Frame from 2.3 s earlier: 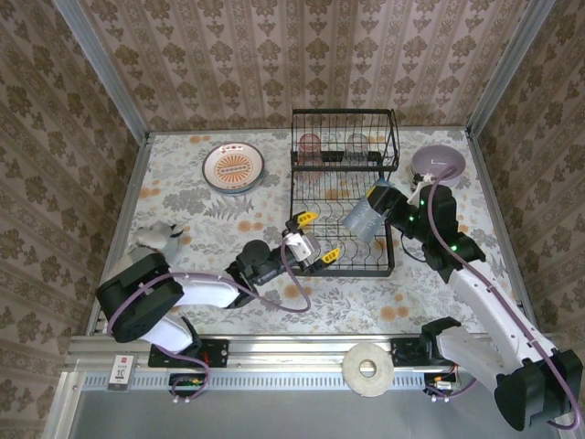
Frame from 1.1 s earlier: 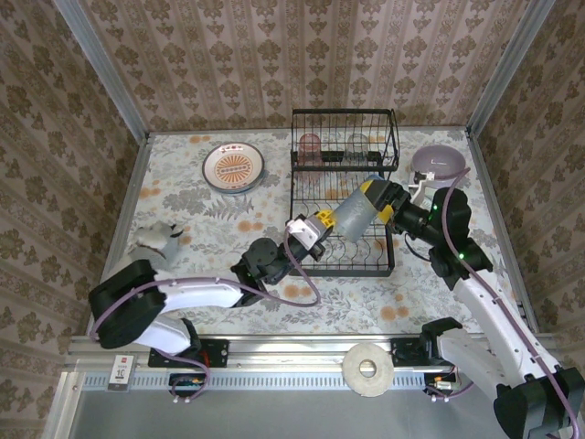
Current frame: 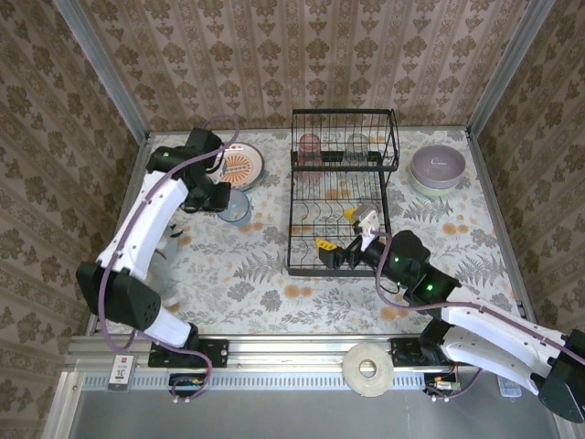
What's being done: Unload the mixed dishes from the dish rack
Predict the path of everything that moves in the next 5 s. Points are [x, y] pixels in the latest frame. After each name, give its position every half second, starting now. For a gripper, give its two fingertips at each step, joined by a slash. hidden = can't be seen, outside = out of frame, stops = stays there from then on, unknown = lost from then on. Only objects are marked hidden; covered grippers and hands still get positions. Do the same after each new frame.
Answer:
robot's left gripper: [218, 207]/[218, 207] [222, 207]/[222, 207] [224, 209]/[225, 209] [212, 200]/[233, 201] [221, 210]/[255, 219] [268, 244]/[291, 250] [286, 248]/[303, 251] [292, 245]/[293, 245] stops
robot's right gripper: [318, 238]/[343, 214] [314, 246]/[339, 219] [317, 245]/[342, 219] [320, 244]/[346, 219] [312, 240]/[339, 219] [305, 199]/[334, 186] [304, 179]/[332, 169] [303, 169]/[331, 161] [306, 158]/[332, 154] [310, 156]/[335, 153] [307, 149]/[336, 147]

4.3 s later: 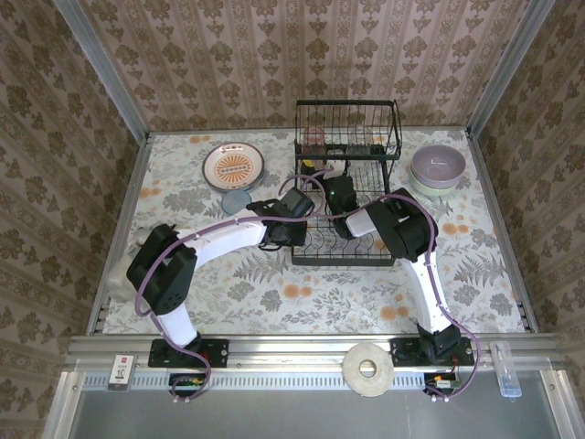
pink translucent cup: [314, 149] [316, 150] [319, 151] [320, 157] [324, 162] [327, 165] [329, 166] [329, 166] [328, 167] [329, 168] [328, 173]
clear cup: [358, 148] [361, 150] [363, 151] [365, 153] [371, 157] [377, 160] [380, 161] stops
black wire dish rack: [346, 183] [346, 185] [346, 187] [349, 190] [352, 195] [354, 199] [355, 200] [354, 201] [353, 202] [355, 201] [357, 199]
robot's right gripper: [309, 157]/[333, 154] [309, 152]/[336, 149] [312, 149]/[330, 147] [311, 157]/[330, 153] [315, 164]/[335, 160] [319, 169]/[338, 163] [321, 171]/[338, 161] [321, 174]/[336, 160] [320, 175]/[335, 161] [320, 175]/[336, 162] [319, 175]/[337, 167]

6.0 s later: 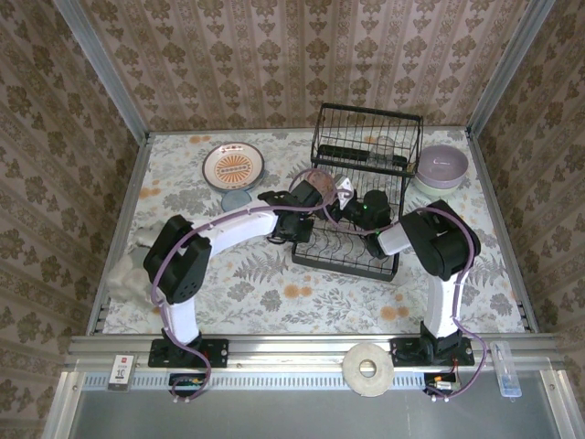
pink translucent cup: [321, 190] [329, 189] [341, 188] [366, 192] [388, 199] [384, 206] [360, 203] [266, 179] [222, 195] [228, 194] [231, 191]
robot's left gripper: [297, 234]/[297, 234] [290, 227]/[305, 229] [266, 217]/[298, 225] [301, 223]/[325, 250] [328, 205]/[351, 234] [346, 205]/[359, 220] [351, 210]/[351, 210] [232, 180]/[232, 180] [204, 195]/[205, 195] [210, 195]/[211, 196] [212, 188]/[213, 188]
robot's right gripper: [311, 197]/[324, 182] [320, 193]/[336, 180] [330, 192]/[348, 182] [361, 185]/[377, 189] [383, 189]/[388, 202] [380, 197]/[381, 211] [378, 194]/[379, 210] [376, 202]/[393, 205] [341, 243]/[365, 223] [343, 246]/[368, 223] [342, 250]/[366, 226]

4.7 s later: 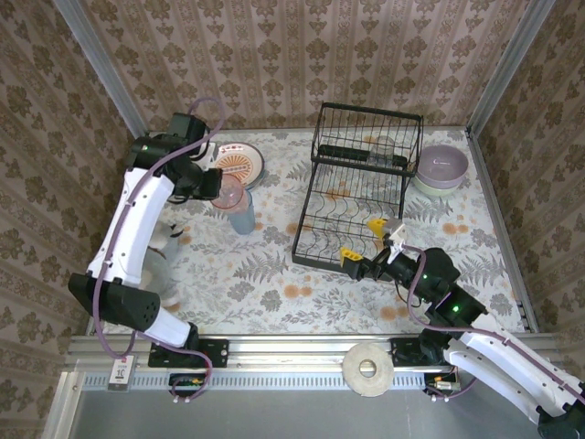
robot's left gripper: [212, 193]/[212, 193] [211, 181]/[211, 181] [215, 184]/[215, 184] [217, 188]/[222, 188] [198, 171]/[234, 174] [277, 218]/[304, 230] [291, 225]/[312, 230] [299, 231]/[309, 234] [301, 231]/[301, 231] stops
robot's right gripper: [342, 248]/[366, 224] [342, 250]/[366, 226] [343, 250]/[367, 226] [342, 250]/[367, 226] [347, 243]/[374, 224] [357, 223]/[389, 218] [354, 191]/[386, 192] [358, 171]/[388, 174] [357, 166]/[387, 170] [363, 158]/[391, 164] [366, 150]/[389, 153]

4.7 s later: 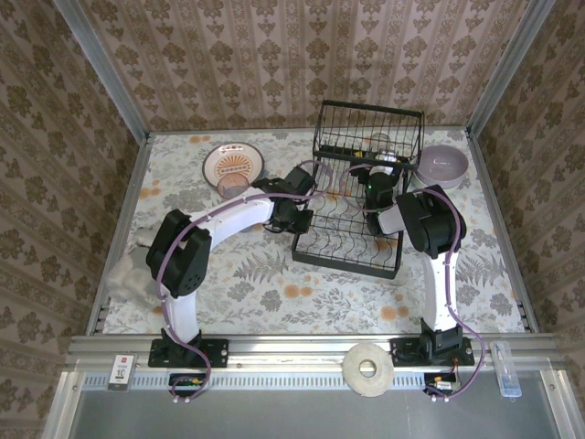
clear cup: [378, 153] [374, 150] [368, 151] [367, 155] [365, 159] [361, 162] [353, 164] [344, 167] [342, 172] [349, 182] [353, 191]
robot's left gripper: [301, 229]/[301, 229] [301, 228]/[302, 228] [300, 229]/[300, 229] [298, 234]/[298, 234] [298, 234]/[298, 234] [297, 234]/[298, 234] [298, 231]/[298, 231] [303, 226]/[303, 226] [304, 224]/[305, 224] [301, 230]/[313, 232] [283, 211]/[313, 225]
robot's right gripper: [363, 152]/[391, 158] [365, 148]/[387, 151] [358, 150]/[380, 151] [354, 157]/[377, 155] [353, 160]/[375, 159] [352, 161]/[373, 161] [338, 158]/[356, 161] [324, 162]/[340, 165] [323, 173]/[339, 175] [335, 180]/[352, 181] [354, 174]/[371, 177]

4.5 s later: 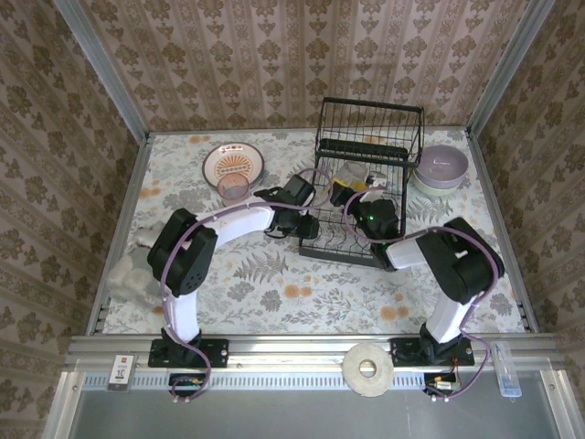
blue translucent cup: [239, 210] [239, 210] [239, 210] [239, 210] [239, 210] [239, 210] [239, 210] [239, 210] [239, 210] [240, 210] [258, 206]
pink translucent cup: [237, 198] [237, 198] [237, 198] [237, 198] [237, 198] hidden [237, 198] [237, 198] [237, 198] [237, 198] [255, 193]
clear cup: [349, 182] [353, 191] [357, 201] [361, 210] [359, 210] [278, 160] [235, 174] [222, 177] [228, 179] [234, 186] [252, 184]
robot's left gripper: [301, 230]/[313, 232] [283, 211]/[313, 226] [307, 213]/[329, 242] [323, 200]/[342, 226] [337, 212]/[337, 212] [257, 166]/[258, 166] [194, 181]/[194, 181] [203, 174]/[204, 174] [210, 177]/[210, 177] [216, 186]/[216, 186] [233, 179]/[233, 179]
robot's right gripper: [335, 180]/[352, 181] [354, 173]/[371, 177] [361, 190]/[370, 201] [359, 200]/[362, 214] [359, 198]/[362, 213] [378, 204]/[393, 209] [347, 226]/[367, 218] [342, 238]/[362, 225] stops

